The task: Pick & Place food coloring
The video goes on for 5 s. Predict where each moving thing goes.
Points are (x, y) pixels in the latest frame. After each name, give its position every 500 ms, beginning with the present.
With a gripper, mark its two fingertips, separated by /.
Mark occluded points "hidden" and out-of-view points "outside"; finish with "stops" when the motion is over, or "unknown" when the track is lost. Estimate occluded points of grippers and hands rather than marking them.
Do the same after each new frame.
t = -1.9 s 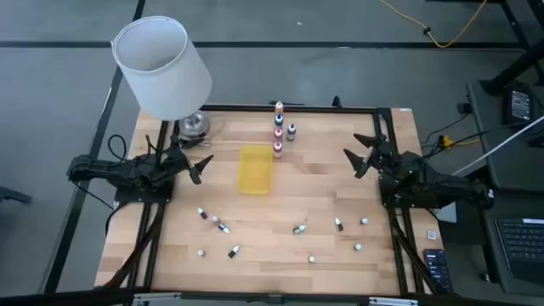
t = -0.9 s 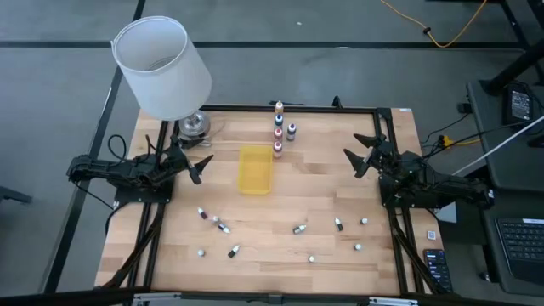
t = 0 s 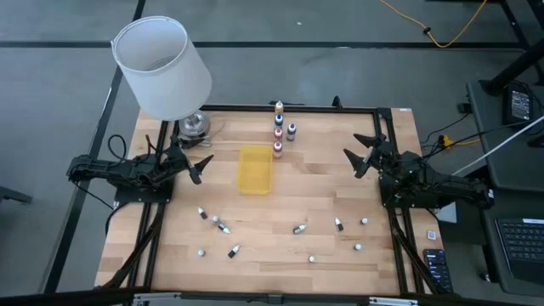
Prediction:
robot's right gripper: (344, 148)/(354, 135) (344, 148)/(354, 135) (344, 148)/(354, 135) (344, 148)/(354, 134) (344, 148)/(354, 134) (344, 147)/(354, 134) (353, 135)/(365, 121) (354, 130)/(367, 119) (333, 135)/(347, 133) (318, 168)/(336, 167) (321, 206)/(340, 200)

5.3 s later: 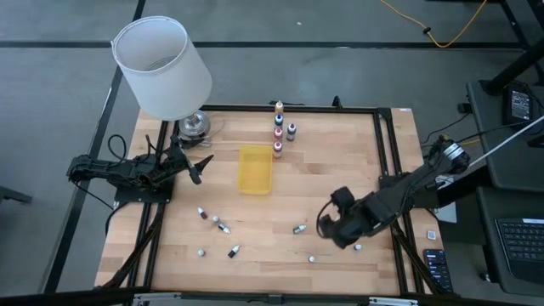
robot's right gripper: (325, 223)/(344, 214) (327, 235)/(346, 226) (327, 233)/(346, 225) (328, 234)/(346, 227) (331, 232)/(346, 227) (334, 233)/(344, 230) (335, 232)/(341, 230) (336, 230)/(340, 228) (336, 228)/(339, 227) (330, 226)/(334, 225) (317, 227)/(320, 224)

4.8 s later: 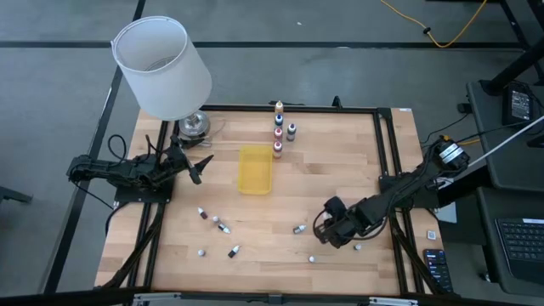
small dark food coloring bottle with white cap: (328, 219) (309, 217) (288, 202) (275, 187) (270, 174) (266, 169) (264, 176) (263, 179) (263, 182) stops
robot's left gripper: (206, 140)/(214, 156) (206, 140)/(214, 156) (206, 140)/(214, 156) (206, 140)/(214, 156) (206, 141)/(214, 155) (209, 149)/(211, 168) (221, 152)/(222, 173) (236, 157)/(236, 182) (248, 162)/(246, 188) (263, 172)/(259, 197) (270, 173)/(267, 197)
robot's right gripper: (324, 227)/(327, 225) (307, 224)/(310, 220) (286, 209)/(288, 204) (270, 195)/(272, 191) (266, 177)/(268, 173) (264, 173)/(266, 169) (262, 183)/(263, 178) (262, 187)/(263, 182) (262, 189)/(263, 183) stops

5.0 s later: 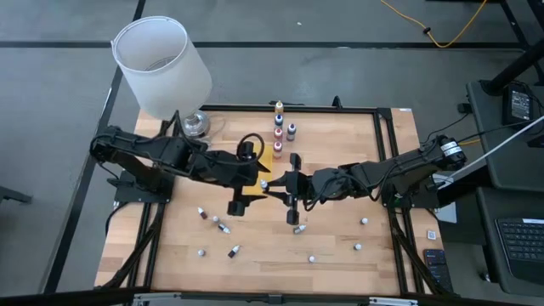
robot's left gripper: (270, 173)/(267, 197) (267, 178)/(265, 194) (266, 184)/(266, 190) (266, 184)/(266, 188) (258, 167)/(259, 171) (250, 163)/(252, 166) (246, 158)/(248, 160) (249, 152)/(251, 153) (250, 172)/(253, 174) (251, 180)/(253, 182) (248, 183)/(249, 185)
robot's right gripper: (263, 192)/(263, 186) (263, 192)/(264, 186) (263, 192)/(264, 186) (266, 189)/(268, 181) (279, 184)/(285, 165) stops

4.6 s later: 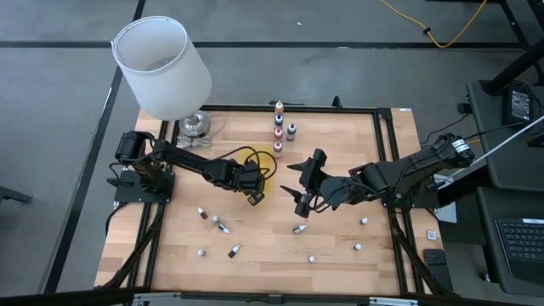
robot's left gripper: (251, 181)/(253, 184) (248, 183)/(249, 185) (247, 184)/(250, 189) (247, 183)/(252, 189) (248, 172)/(255, 180) stops
robot's right gripper: (280, 186)/(287, 168) (280, 186)/(287, 168) (282, 186)/(289, 168) (282, 186)/(288, 168) (282, 187)/(288, 169) (283, 196)/(293, 186) (282, 198)/(293, 198) (280, 204)/(288, 197) (306, 208)/(309, 193) (306, 223)/(302, 204) (294, 225)/(302, 211)

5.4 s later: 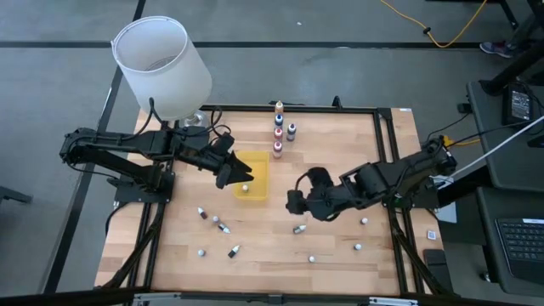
robot's right gripper: (286, 207)/(301, 208) (284, 228)/(300, 235) (278, 218)/(292, 225) (268, 222)/(281, 228) (269, 217)/(279, 228) (273, 209)/(283, 218) (288, 222)/(298, 233) (293, 227)/(304, 237) (294, 225)/(304, 235) (292, 225)/(302, 235) (287, 227)/(298, 236)

